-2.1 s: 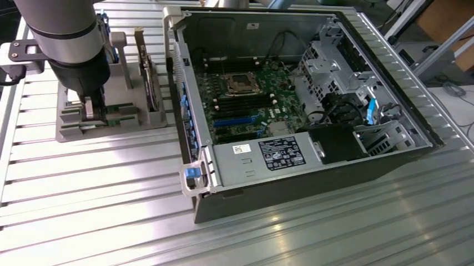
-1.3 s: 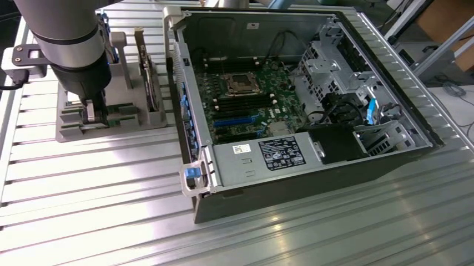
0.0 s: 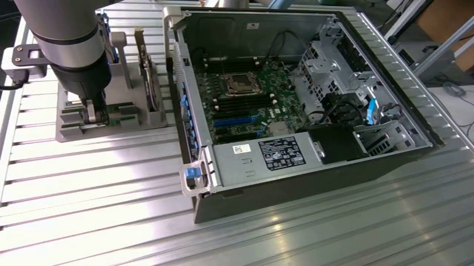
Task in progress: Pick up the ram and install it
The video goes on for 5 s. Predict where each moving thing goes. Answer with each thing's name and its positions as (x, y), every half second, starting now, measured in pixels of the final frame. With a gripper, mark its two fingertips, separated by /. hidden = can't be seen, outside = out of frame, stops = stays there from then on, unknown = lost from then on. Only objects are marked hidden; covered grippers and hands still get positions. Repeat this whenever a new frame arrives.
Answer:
green RAM stick: (98, 123) (98, 123) (98, 122) (98, 121) (98, 120) (98, 119) (97, 118) (97, 117) (96, 116) stops
gripper: (103, 120)/(103, 121) (103, 120)/(103, 121) (103, 120)/(103, 121) (102, 119)/(102, 119) (101, 118)/(101, 119) (101, 117)/(101, 118) (100, 115)/(100, 116) (100, 114)/(100, 115) (99, 113)/(99, 114) stops

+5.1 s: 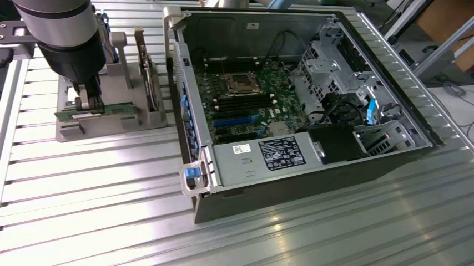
green RAM stick: (94, 112) (93, 110) (92, 109) (91, 107) (89, 104) (88, 101) (87, 98) (86, 96) (85, 94) (84, 91) (83, 89)
gripper: (98, 109)/(98, 110) (97, 107)/(97, 108) (96, 105)/(96, 106) (95, 102)/(95, 103) (94, 100)/(94, 101) (93, 97)/(93, 98) (92, 94)/(92, 95) (91, 92)/(91, 92) (91, 90)/(91, 90) (90, 87)/(90, 88) (89, 85)/(89, 86)

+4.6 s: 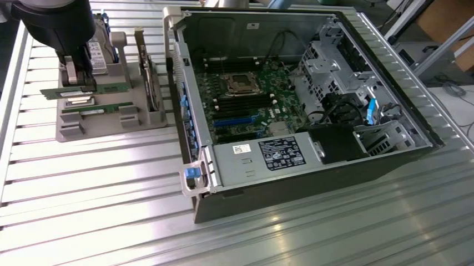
green RAM stick: (84, 91) (83, 89) (82, 87) (81, 84) (80, 82) (79, 80) (78, 77) (77, 75) (76, 71) (75, 69) (73, 66)
gripper: (90, 87)/(90, 88) (89, 85)/(89, 85) (88, 83)/(88, 84) (87, 81)/(87, 82) (86, 78)/(86, 79) (86, 76)/(86, 77) (84, 72)/(84, 73) (84, 70)/(84, 71) (82, 66)/(82, 67) (81, 64)/(81, 64) (80, 61)/(80, 62)

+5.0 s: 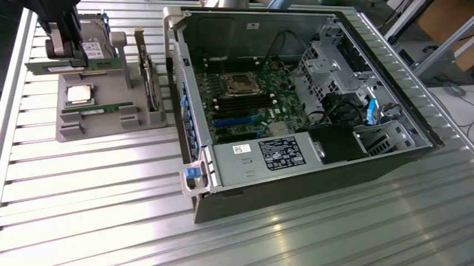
green RAM stick: (73, 66) (72, 63) (71, 59) (69, 56) (68, 53) (67, 51) (65, 48) (64, 45) (63, 42) (61, 39) (60, 36)
gripper: (80, 61)/(80, 62) (79, 58)/(79, 59) (78, 55)/(78, 56) (77, 52)/(77, 53) (76, 48)/(76, 49) (75, 46)/(75, 47) (74, 43)/(74, 44) (73, 39)/(73, 40) (72, 37)/(72, 38) (70, 33)/(70, 34) (69, 31)/(69, 32)

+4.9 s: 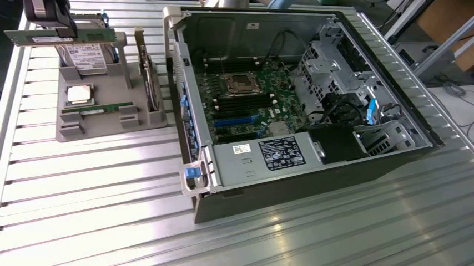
green RAM stick: (60, 37) (59, 34) (57, 31) (56, 28) (54, 25) (54, 23) (52, 19) (50, 16) (49, 12) (47, 8) (46, 4)
gripper: (69, 31)/(69, 32) (68, 29)/(68, 30) (67, 25)/(67, 26) (66, 22)/(66, 23) (65, 19)/(65, 20) (63, 16)/(64, 17) (63, 13)/(63, 14) (60, 8)/(61, 9) (59, 5)/(59, 6) (57, 1)/(58, 2) outside

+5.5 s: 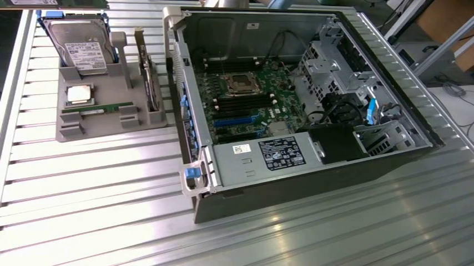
green RAM stick: (44, 1) hidden hidden hidden (56, 5) (59, 5) (62, 6) (66, 7) (68, 7) (71, 7) (74, 7)
gripper: outside outside outside outside outside outside outside outside outside outside outside/(83, 0)

